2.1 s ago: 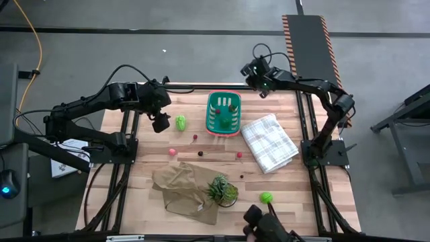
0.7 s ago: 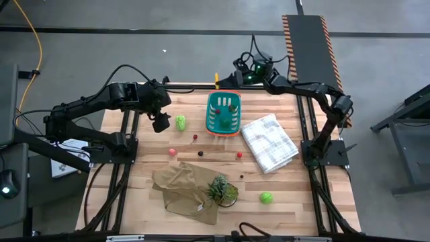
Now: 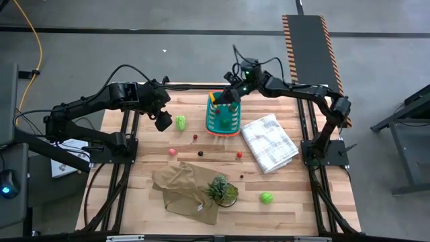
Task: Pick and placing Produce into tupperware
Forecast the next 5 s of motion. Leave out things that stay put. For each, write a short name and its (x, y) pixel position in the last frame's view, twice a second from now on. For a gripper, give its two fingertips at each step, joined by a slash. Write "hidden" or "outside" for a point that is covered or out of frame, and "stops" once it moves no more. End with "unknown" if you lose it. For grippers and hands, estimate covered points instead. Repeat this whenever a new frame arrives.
yellow produce slice: (213, 99) (221, 95) (224, 95) (223, 103) (222, 108) (222, 108) hidden hidden hidden hidden (224, 109)
robot's right gripper: (213, 104)/(213, 104) (222, 100)/(222, 99) (225, 98)/(226, 97) (226, 107)/(227, 107) (225, 112)/(225, 111) (224, 112)/(225, 110) (224, 112)/(225, 110) (225, 109)/(225, 107) (232, 126)/(233, 123) (251, 147)/(252, 144) (268, 161)/(270, 159)

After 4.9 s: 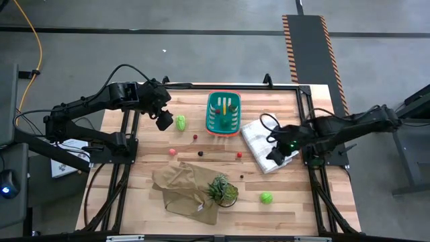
robot's left gripper: (167, 106)/(172, 115) (167, 108)/(172, 116) (165, 111)/(170, 120) (161, 112)/(166, 122) stops
robot's right gripper: (267, 158)/(268, 156) (275, 176)/(273, 166) (268, 183)/(265, 171) (259, 170)/(264, 158) (269, 173)/(283, 173) (258, 183)/(270, 184) (256, 185)/(268, 186) (256, 172)/(265, 163) (275, 164)/(274, 151) (283, 188)/(275, 176) (286, 198)/(275, 189)

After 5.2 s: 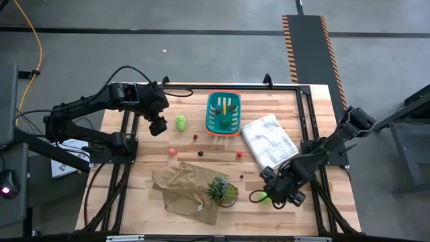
robot's right gripper: (283, 198)/(271, 188) (278, 202)/(266, 193) (277, 204)/(266, 196) (275, 204)/(263, 195) (275, 204)/(263, 195) (278, 204)/(266, 195) (279, 204)/(266, 193) (276, 203)/(265, 191) (276, 205)/(266, 192) (270, 203)/(262, 189) (269, 199)/(262, 185)

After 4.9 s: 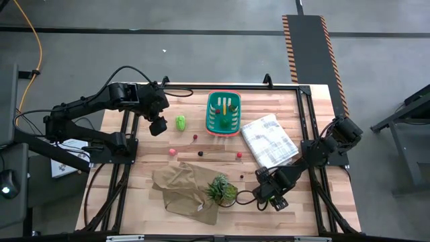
round green toy melon: (269, 196) hidden hidden hidden hidden hidden hidden (226, 137) (221, 108) (219, 105) (221, 101)
robot's right gripper: (270, 200)/(262, 186) (268, 198)/(261, 184) (268, 198)/(261, 185) (267, 196)/(262, 186) (267, 196)/(262, 186) (263, 195)/(258, 185) (243, 187)/(239, 175) (226, 140)/(226, 129) (221, 114)/(223, 105) (218, 113)/(220, 105) (222, 107)/(225, 100)

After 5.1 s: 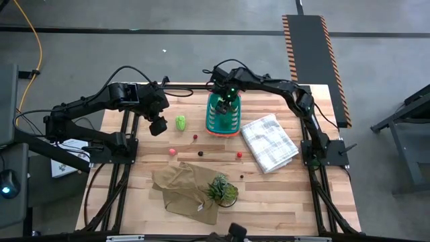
round green toy melon: (222, 100) (221, 101) (221, 103) (222, 106) (223, 110) stops
robot's right gripper: (222, 108)/(226, 101) (222, 110)/(226, 103) (222, 111)/(226, 103) (222, 112)/(226, 104) (226, 110)/(232, 101) (227, 122)/(232, 111) (230, 134)/(235, 122) (241, 151)/(247, 139) (253, 154)/(259, 147) (260, 152)/(267, 144) (267, 167)/(272, 156)

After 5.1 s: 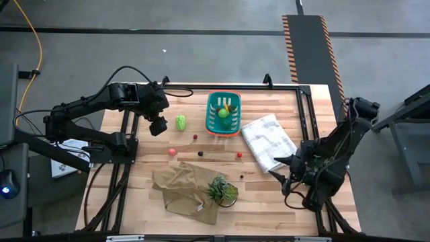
robot's right gripper: (268, 170)/(273, 158) (264, 175)/(268, 163) (258, 177)/(261, 165) (249, 184)/(253, 172) (244, 185)/(247, 174) (242, 184)/(246, 173) (240, 181)/(244, 170) (240, 180)/(243, 172) stops

